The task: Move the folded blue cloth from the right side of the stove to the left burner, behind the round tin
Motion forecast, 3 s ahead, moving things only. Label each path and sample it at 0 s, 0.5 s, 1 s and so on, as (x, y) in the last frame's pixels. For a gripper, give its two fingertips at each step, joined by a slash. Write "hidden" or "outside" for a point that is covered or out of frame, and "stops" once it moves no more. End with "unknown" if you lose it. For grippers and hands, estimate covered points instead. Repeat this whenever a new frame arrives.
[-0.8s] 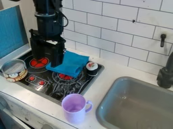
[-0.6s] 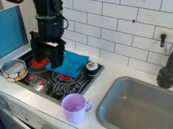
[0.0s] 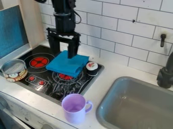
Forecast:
folded blue cloth: (68, 64) (68, 64) (64, 61) (49, 55) (33, 54) (34, 57) (34, 57)
black robot gripper: (56, 54)/(71, 58) (63, 61)/(77, 65) (63, 63)/(76, 68) (48, 57)/(61, 62) (29, 55)/(43, 58) (31, 55)/(45, 58) (38, 49)/(52, 51)

